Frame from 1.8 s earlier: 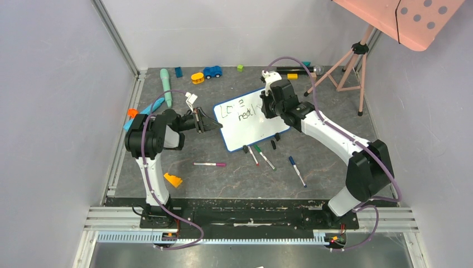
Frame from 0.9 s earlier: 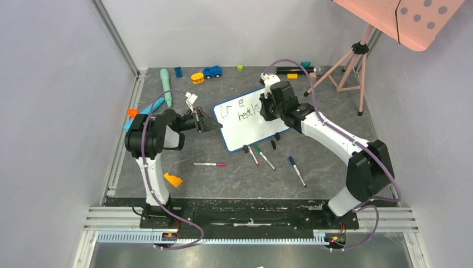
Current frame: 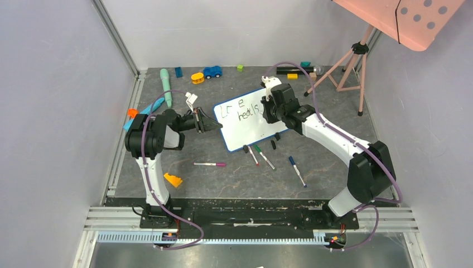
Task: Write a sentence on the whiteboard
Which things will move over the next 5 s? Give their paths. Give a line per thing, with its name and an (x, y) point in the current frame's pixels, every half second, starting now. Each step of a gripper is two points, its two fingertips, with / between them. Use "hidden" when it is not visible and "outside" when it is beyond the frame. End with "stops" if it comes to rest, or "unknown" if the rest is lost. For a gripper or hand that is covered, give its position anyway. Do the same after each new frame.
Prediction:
black marker with white barrel: (266, 116) (265, 117) (270, 121) (264, 130) (259, 130) (257, 129) stops
robot's right gripper: (266, 114)/(267, 114) (263, 115)/(264, 115) (267, 119)/(268, 119) (261, 127)/(262, 127) (259, 132)/(260, 132) (258, 128)/(259, 127) stops

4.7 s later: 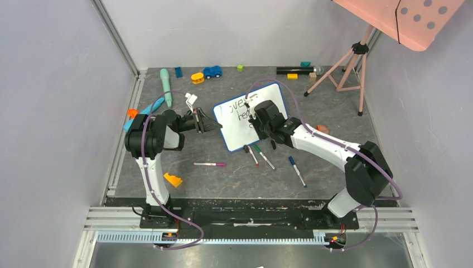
black marker with white barrel: (256, 129) (256, 127) (256, 127) (257, 127) (259, 125) (261, 118) (260, 117) (261, 121) (263, 125) (265, 118) (264, 118)
robot's right gripper: (258, 129)/(259, 129) (259, 128)/(260, 127) (258, 126)/(259, 125) (260, 128)/(261, 127) (262, 126)/(263, 125) (261, 116)/(261, 116) (259, 117)/(260, 116) (260, 120)/(261, 119) (265, 130)/(266, 129) (265, 115)/(266, 115) (264, 117)/(265, 117)

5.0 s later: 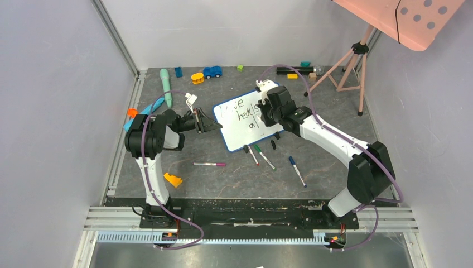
black marker with white barrel: (264, 118) (263, 119) (267, 126) (270, 125) (272, 125) (271, 126) (271, 126) (270, 126) (271, 123) (273, 121) (275, 118)
robot's right gripper: (264, 117)/(265, 117) (263, 118)/(264, 117) (267, 127)/(268, 126) (271, 123)/(272, 123) (273, 123)/(274, 123) (272, 125)/(273, 125) (271, 126)/(272, 126) (270, 126)/(271, 125) (270, 126)/(271, 125) (272, 120)/(273, 119) (273, 116)/(274, 115)

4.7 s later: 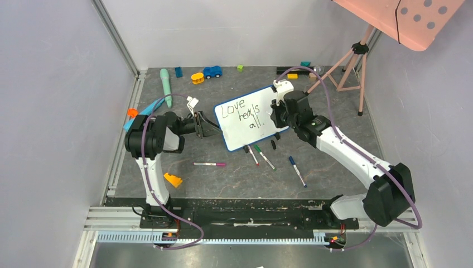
black marker with white barrel: (274, 118) (276, 117) (280, 113) (287, 112) (298, 119) (311, 127) (322, 132) (330, 133) (336, 132) (337, 131) (333, 132)
robot's left gripper: (222, 129)/(222, 132) (218, 128)/(219, 132) (205, 121)/(211, 128) (175, 113)/(194, 112) (183, 143)/(199, 133) (237, 156)/(252, 154) (276, 149)/(288, 147) (273, 144)/(284, 143) (268, 143)/(278, 142) (270, 142)/(275, 142) (271, 145)/(271, 145)
robot's right gripper: (273, 116)/(274, 115) (274, 115)/(275, 115) (276, 112)/(277, 111) (285, 109)/(286, 108) (297, 115)/(298, 115) (312, 131)/(313, 131) (321, 131)/(322, 131) (329, 133)/(331, 133) (335, 133)/(336, 132) stops

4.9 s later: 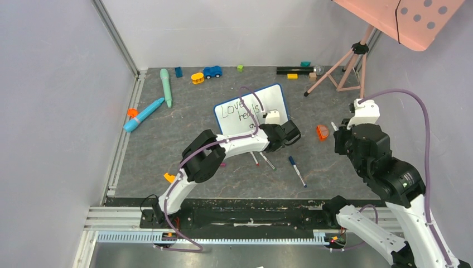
black marker with white barrel: (337, 131) (299, 139) (268, 130) (239, 114) (222, 106) (223, 108) (223, 107) (222, 105) (222, 104) (222, 108) (257, 123)
black marker cap: hidden (234, 127) (225, 119) (213, 108) (207, 102) (208, 103) (209, 101) (209, 100) (210, 99) (211, 104) (246, 121)
robot's left gripper: (272, 144)/(272, 144) (252, 125)/(252, 125) (201, 115)/(201, 115) (194, 105)/(194, 105) (203, 99)/(203, 99) (205, 102)/(205, 102) (206, 100)/(206, 100) (206, 101)/(206, 101) (208, 97)/(208, 97) (208, 103)/(208, 103) (209, 129)/(213, 111)
robot's right gripper: (336, 131)/(337, 131) (298, 143)/(299, 142) (257, 133)/(258, 133) (225, 109)/(226, 108) (222, 107)/(223, 106) (224, 108)/(225, 107) (224, 108)/(225, 107) (223, 107)/(223, 106) (220, 101)/(221, 101) (219, 106)/(220, 105) (254, 121)/(255, 121)

